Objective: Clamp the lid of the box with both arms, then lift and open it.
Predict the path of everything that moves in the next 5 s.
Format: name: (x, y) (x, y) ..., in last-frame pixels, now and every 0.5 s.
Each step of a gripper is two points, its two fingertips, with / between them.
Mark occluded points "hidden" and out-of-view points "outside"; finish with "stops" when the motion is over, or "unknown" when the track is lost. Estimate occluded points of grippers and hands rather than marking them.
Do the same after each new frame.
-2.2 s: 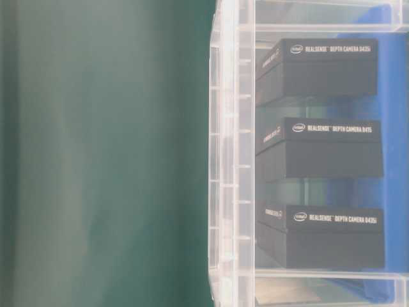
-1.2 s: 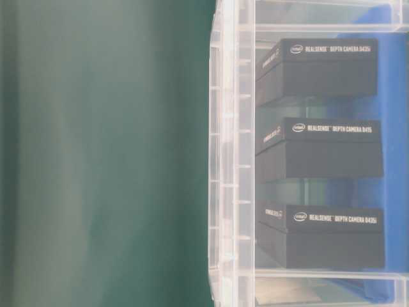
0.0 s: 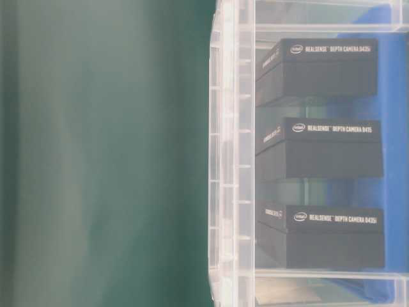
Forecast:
clear plastic lid: (223, 152) (223, 152) (223, 152) (223, 152) (223, 152) (223, 152) (223, 152) (223, 150) (222, 148) (220, 149) (200, 152)

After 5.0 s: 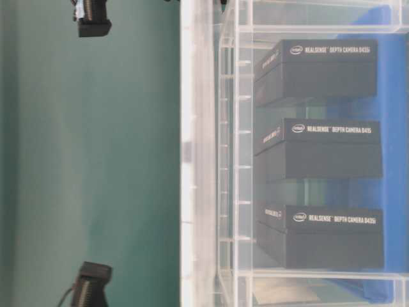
clear plastic lid: (199, 152) (186, 152) (172, 153) (163, 153) (156, 153) (149, 152) (146, 153) (153, 153) (163, 153) (205, 153) (303, 152)

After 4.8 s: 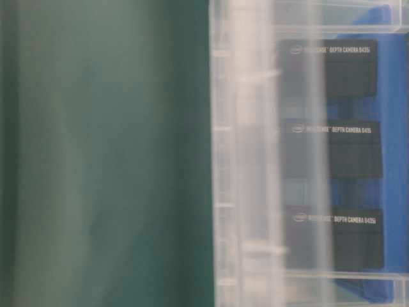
clear plastic lid: (270, 152) (345, 152) (385, 154) (398, 155) hidden hidden hidden hidden hidden hidden hidden
right gripper: outside outside outside outside outside outside outside outside (111, 5)/(119, 1) (116, 6)/(124, 2) (125, 7)/(134, 3)

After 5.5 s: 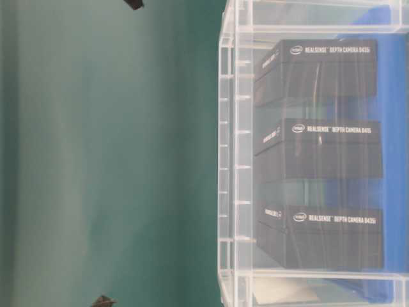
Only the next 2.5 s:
left gripper: (104, 296)/(114, 301) (112, 297)/(122, 303) (124, 301)/(134, 305) outside outside outside
right gripper: (135, 9)/(143, 5) (137, 7)/(145, 4) (146, 11)/(154, 8) (154, 17)/(162, 13) stops

